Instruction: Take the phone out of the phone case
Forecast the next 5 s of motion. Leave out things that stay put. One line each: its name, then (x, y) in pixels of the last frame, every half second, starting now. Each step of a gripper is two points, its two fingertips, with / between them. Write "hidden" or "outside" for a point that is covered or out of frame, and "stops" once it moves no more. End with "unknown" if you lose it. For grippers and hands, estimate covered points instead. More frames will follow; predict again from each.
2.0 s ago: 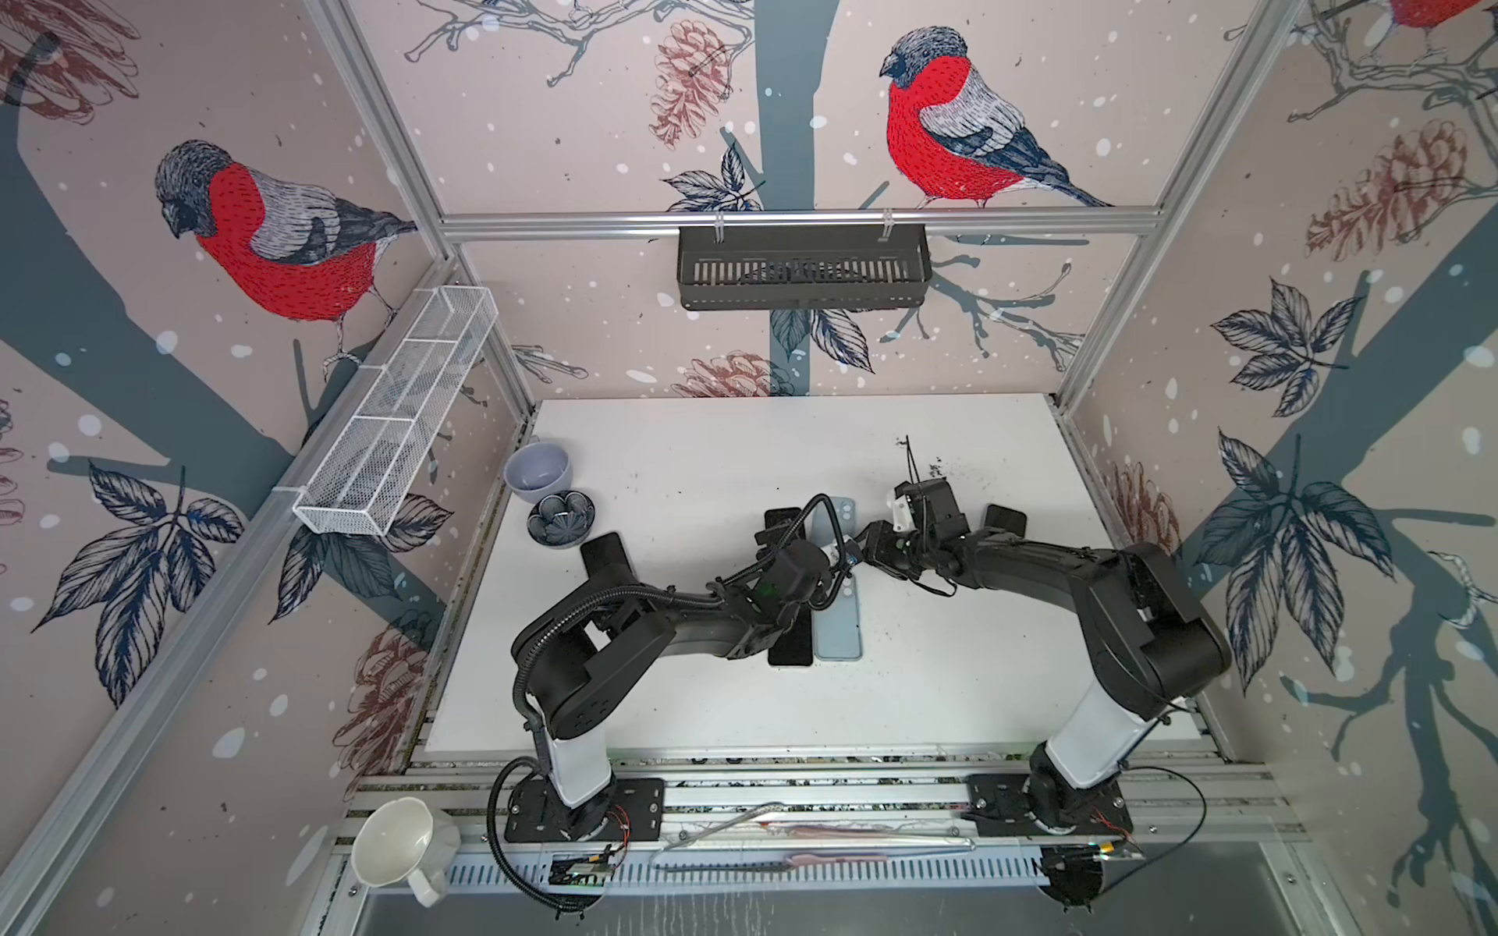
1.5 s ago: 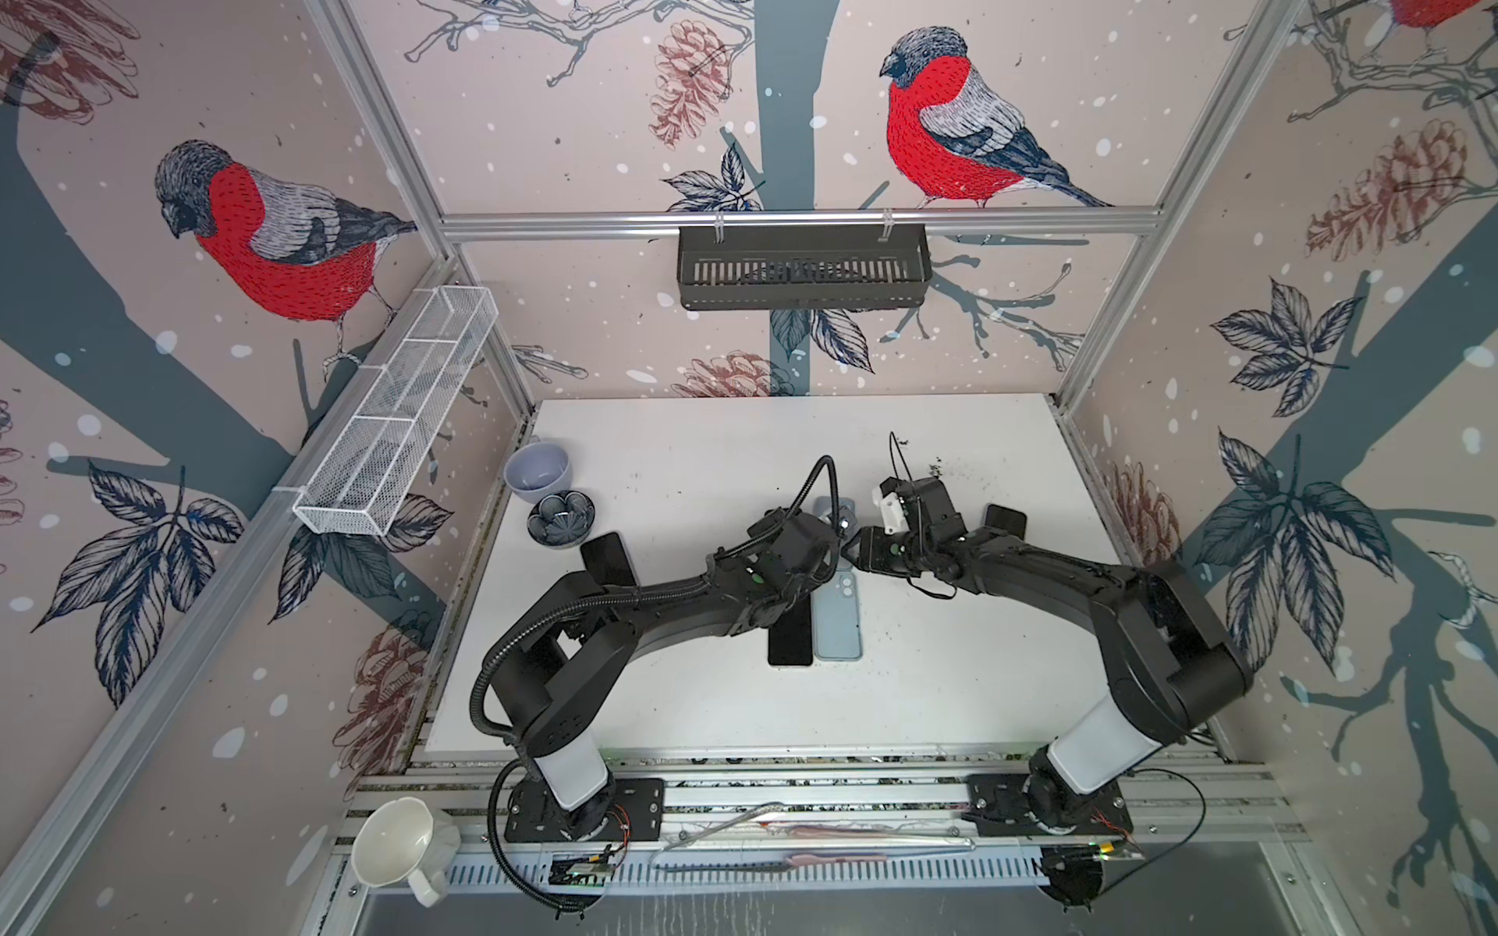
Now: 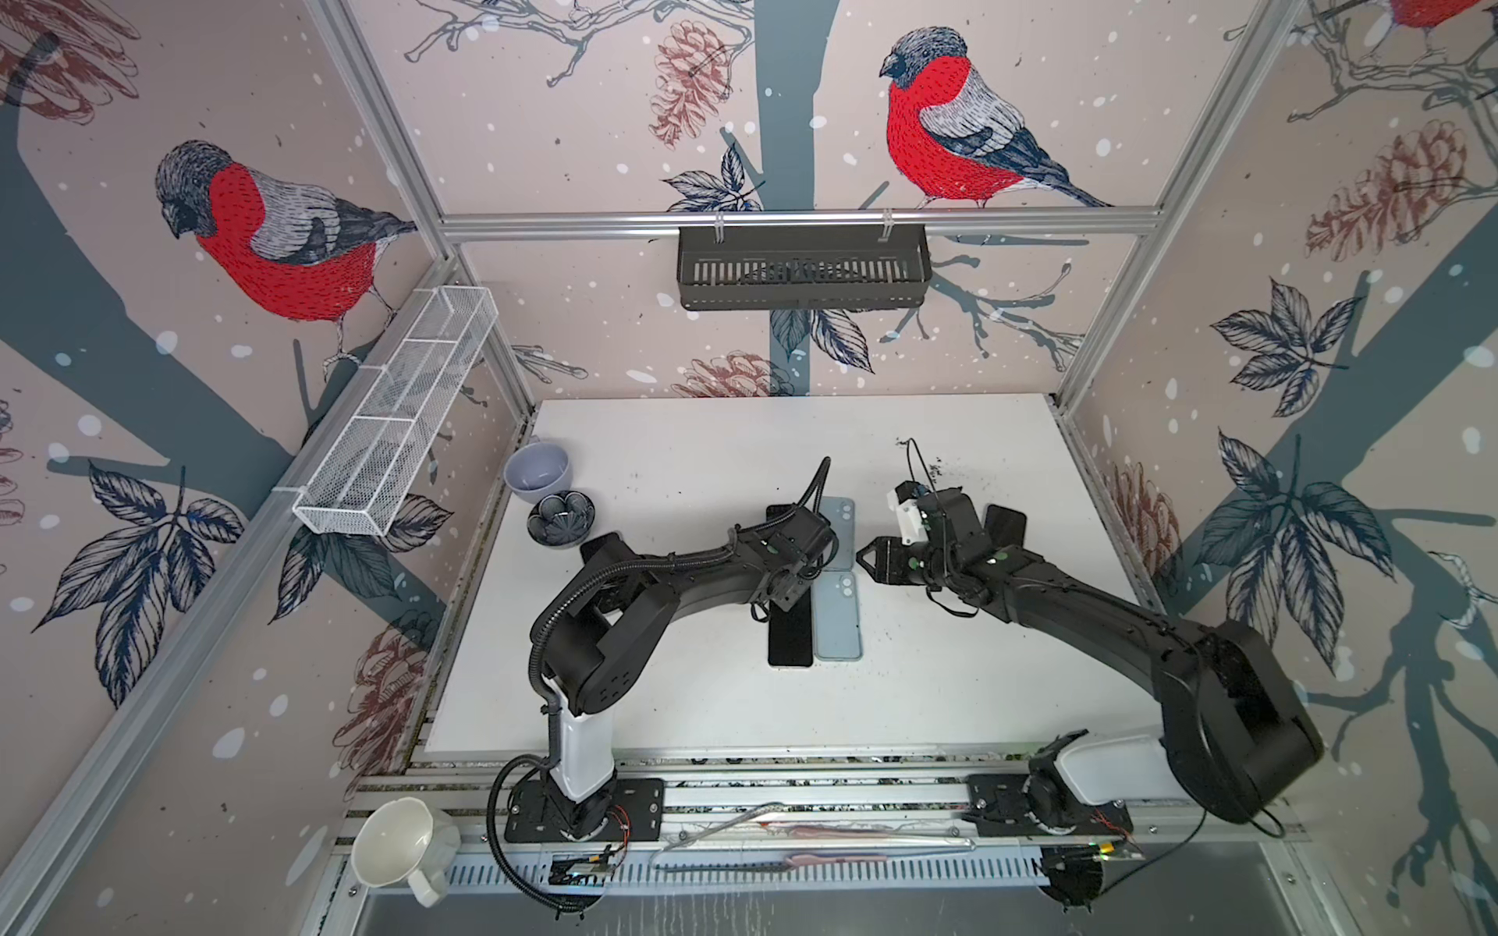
black phone in light case: (1002, 536) (1002, 536) hidden (995, 538) (988, 540) (985, 541) (983, 541) (980, 541) (963, 545) (938, 553) (931, 556)
robot's left gripper: (773, 568)/(779, 574) (746, 504)/(793, 529) (687, 509)/(754, 537) (678, 529)/(744, 555) (679, 532)/(745, 558) (685, 535)/(749, 561) (686, 536)/(750, 561) (690, 538)/(753, 564) (696, 542)/(758, 569) (739, 559)/(795, 585) (770, 559)/(825, 586)
robot's right gripper: (857, 557)/(878, 558) (859, 556)/(897, 555) (918, 538)/(974, 547) (979, 543)/(1037, 565) (973, 554)/(1029, 574) (967, 557)/(1021, 575) (968, 555)/(1013, 569) (967, 555)/(1009, 567) (949, 560)/(992, 570) (922, 568)/(965, 573) (915, 578)/(957, 582)

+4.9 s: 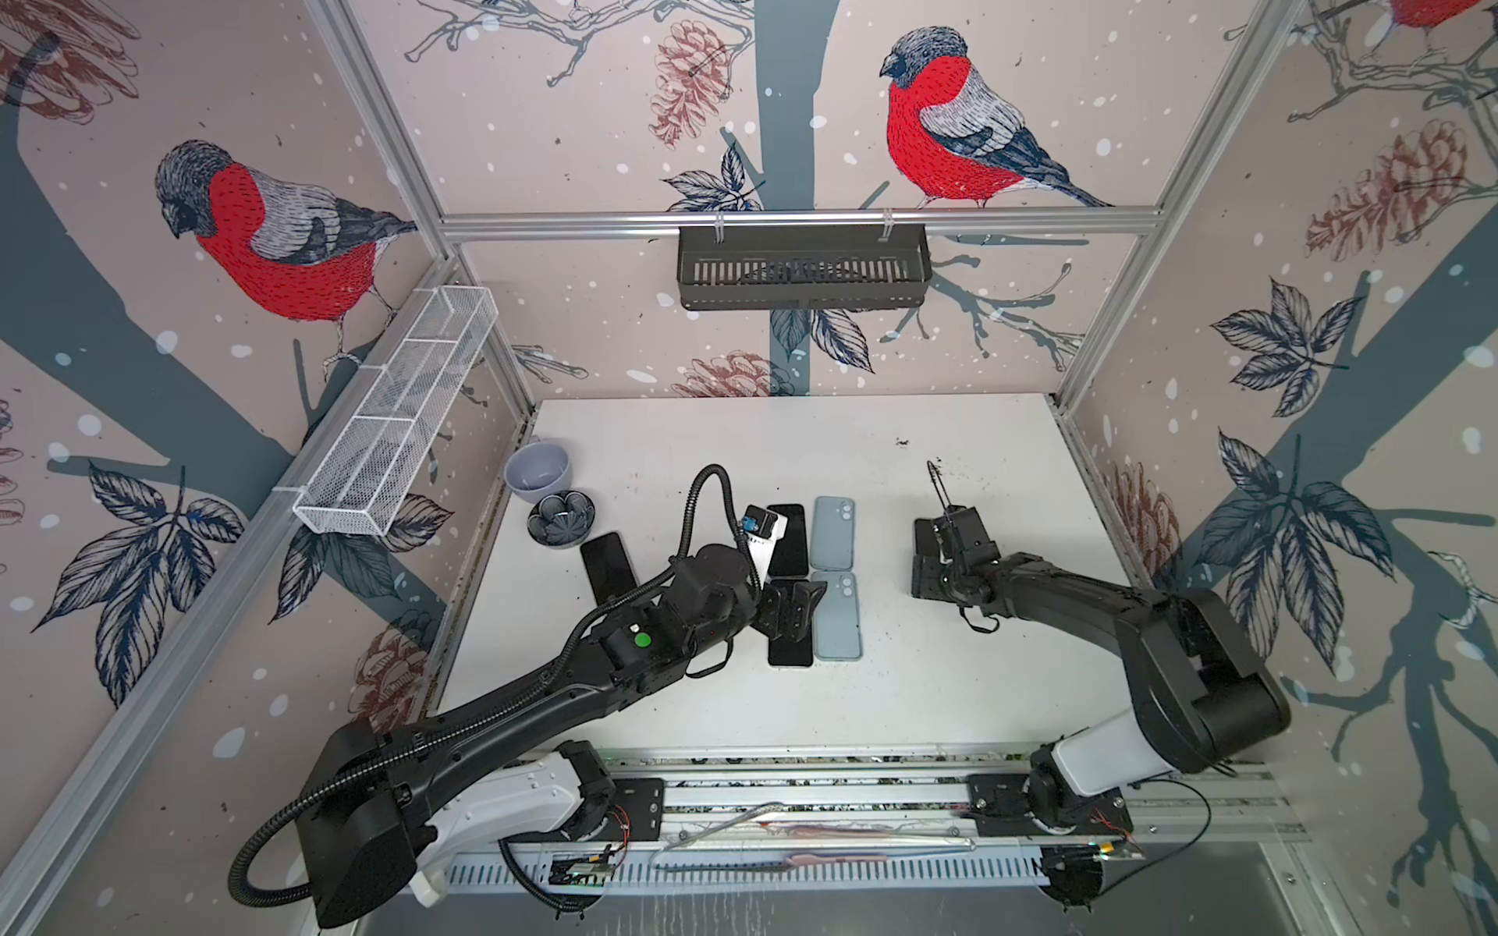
black phone in light case: (932, 557) (927, 550) (927, 548) (927, 548) (921, 546) (908, 543) (886, 554) (878, 560) (873, 564) (816, 562) (790, 568)
robot's left gripper: (770, 559)/(825, 586) (764, 560)/(818, 587) (760, 565)/(814, 592) (758, 567)/(812, 593) (790, 569)/(839, 589) (832, 545)/(878, 554) (843, 537)/(875, 536) (858, 536)/(870, 535) (861, 537)/(866, 537) (801, 526)/(806, 527) (761, 535)/(765, 535)
robot's right gripper: (915, 577)/(957, 582) (912, 571)/(956, 577) (910, 562)/(955, 567) (913, 562)/(953, 566) (906, 561)/(946, 564) (889, 567)/(928, 561) (871, 584)/(908, 569) (862, 597)/(899, 578) (859, 600)/(895, 580) (854, 599)/(897, 567) (867, 619)/(898, 590)

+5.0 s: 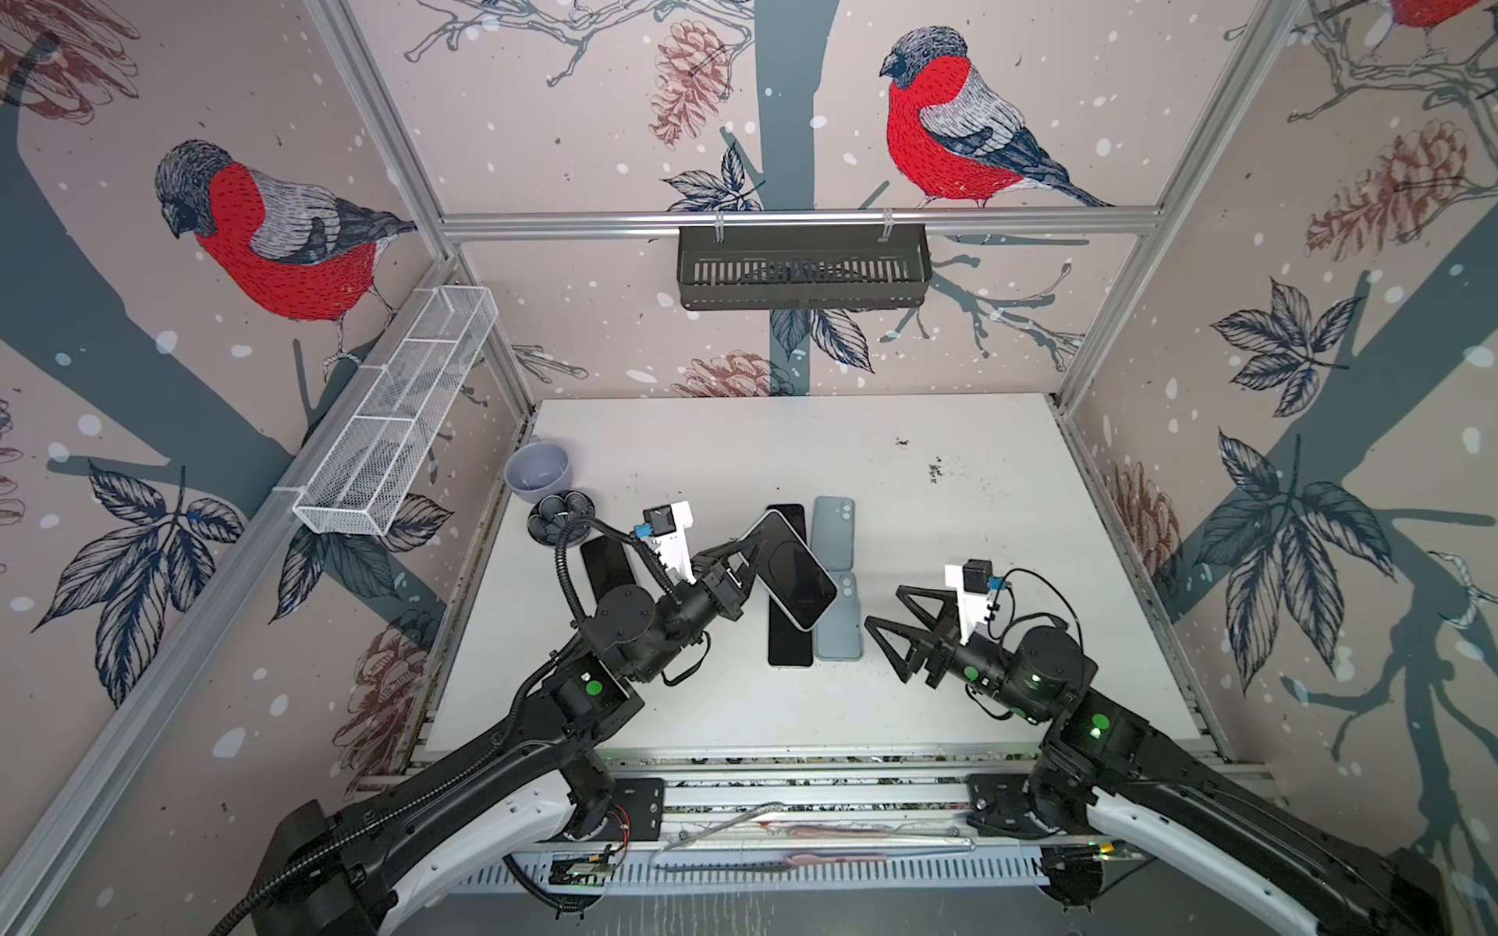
robot's right gripper: (867, 621)/(897, 592) (849, 628)/(860, 605) (834, 650)/(834, 626) (830, 644)/(828, 629) (822, 647)/(821, 637) (819, 643)/(819, 638) (824, 639)/(824, 638) (832, 651)/(831, 636) (828, 663)/(825, 645) (827, 660)/(823, 644) (825, 650)/(823, 641)

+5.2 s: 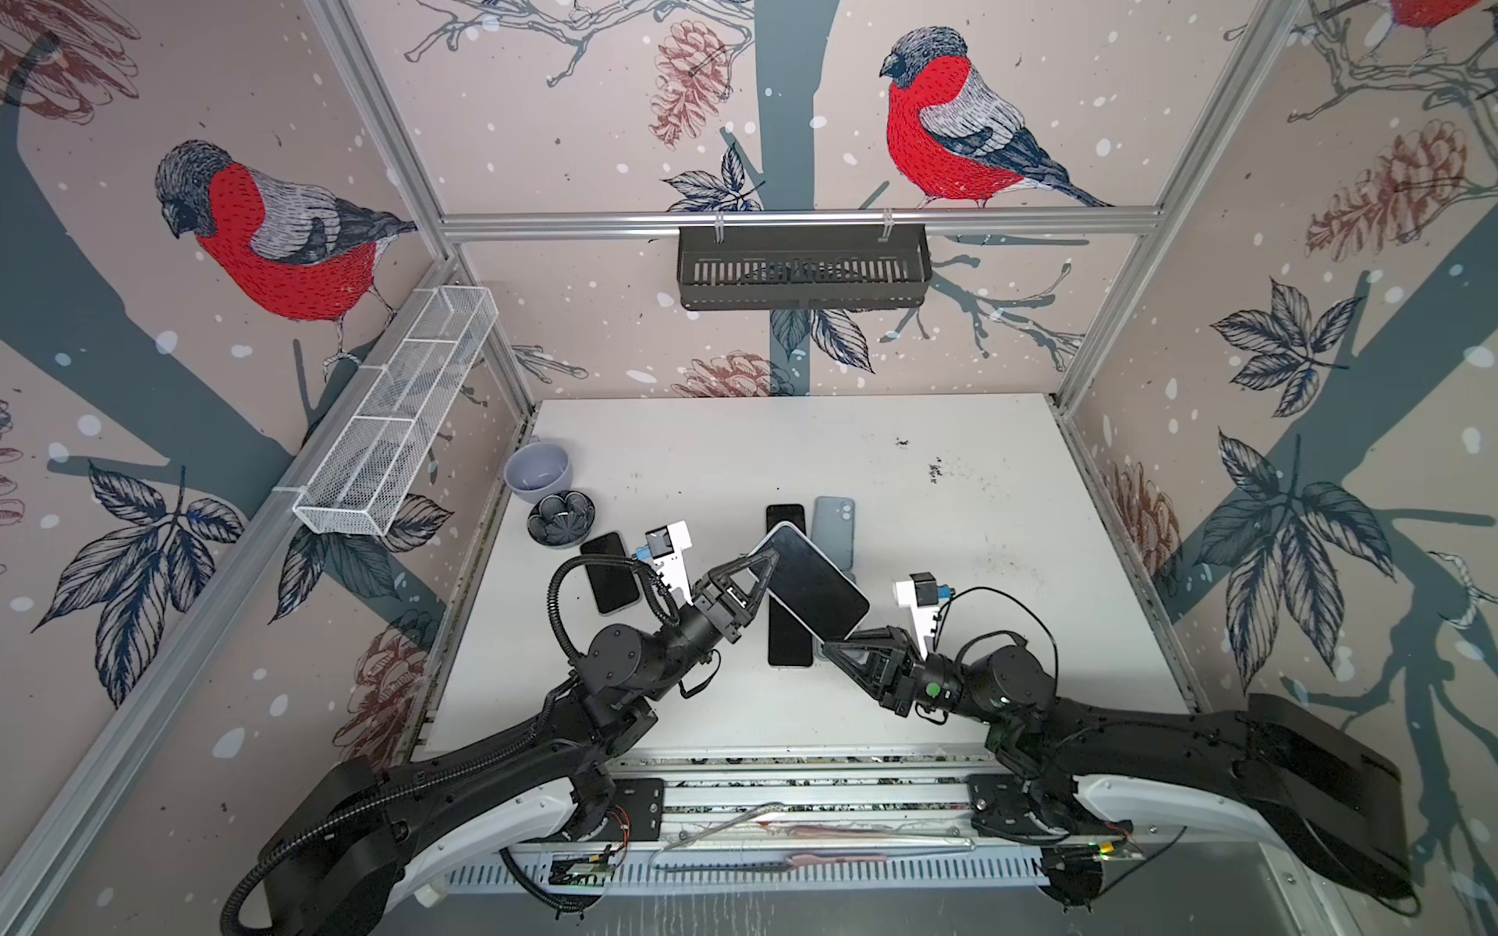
black phone in light case: (812, 583) (819, 585) (843, 568) (828, 558) (808, 559) (802, 588) (807, 601) stops
robot's left gripper: (775, 550)/(776, 552) (782, 550)/(784, 551) (809, 523)/(811, 523) (807, 514)/(810, 514) (797, 519)/(802, 523) (801, 556)/(805, 564) (811, 571)/(813, 580) (816, 578)/(819, 587) (818, 578)/(819, 587) (819, 585)/(821, 595) (835, 591)/(836, 599)
robot's right gripper: (825, 646)/(824, 640) (831, 651)/(830, 646) (859, 630)/(861, 623) (869, 617)/(899, 582) (865, 613)/(908, 565) (838, 637)/(870, 572) (833, 640)/(849, 582) (830, 652)/(834, 610) (828, 650)/(829, 620) (828, 644)/(828, 636) (820, 658)/(820, 649)

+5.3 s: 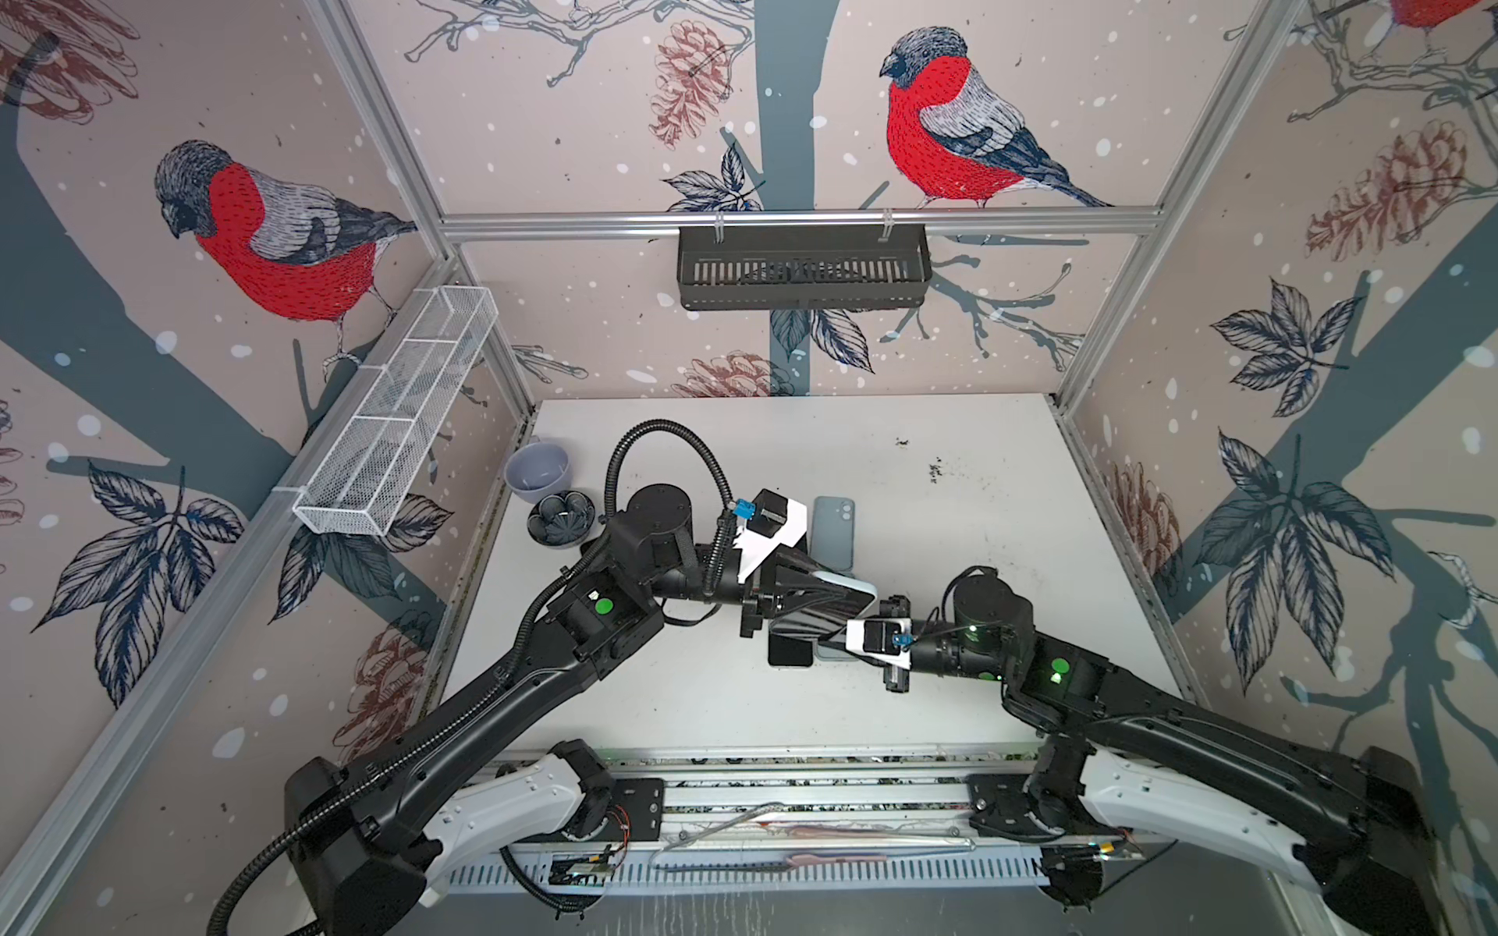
black phone in light case: (819, 606) (808, 595) (796, 585) (775, 573) stops
robot's left gripper: (845, 580)/(846, 589) (858, 564)/(859, 571) (830, 543)/(832, 549) (779, 514)/(782, 517) (747, 510)/(747, 509) stops
robot's right gripper: (820, 642)/(821, 633) (819, 633)/(820, 621) (827, 619)/(842, 572) (851, 572)/(886, 523) (855, 576)/(872, 556) (833, 602)/(839, 586) (820, 611)/(825, 594) (816, 613)/(820, 596) (817, 617)/(821, 599) (810, 621)/(814, 603) (804, 619)/(809, 602)

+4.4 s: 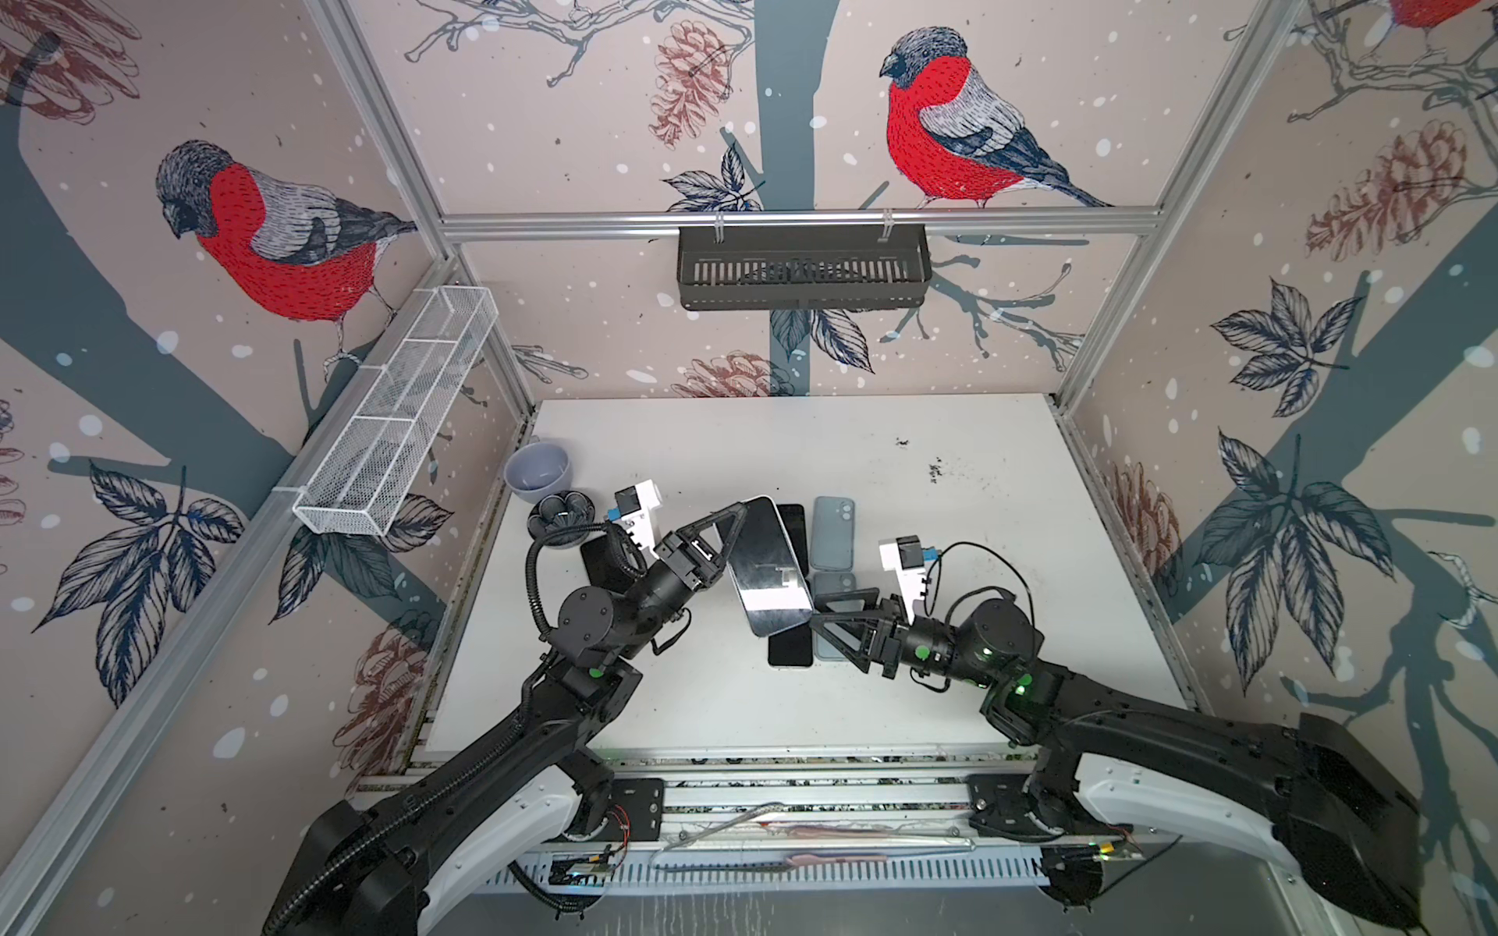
black phone in light case: (768, 566) (770, 566) (772, 576) (783, 589) (812, 589) (855, 583) (875, 594) (881, 597) stops
robot's left gripper: (745, 508)/(744, 507) (749, 509)/(748, 508) (753, 518)/(752, 517) (754, 531)/(754, 530) (764, 539)/(767, 527) (789, 518)/(826, 525) (858, 583)/(908, 628) (858, 597)/(895, 638) (862, 593)/(889, 621) (871, 603)/(877, 609) (868, 606)/(873, 611)
robot's right gripper: (812, 620)/(815, 602) (806, 619)/(809, 602) (802, 612)/(803, 605) (812, 618)/(812, 617) (844, 613)/(844, 613) (888, 602)/(889, 603) (891, 609)/(892, 610) stops

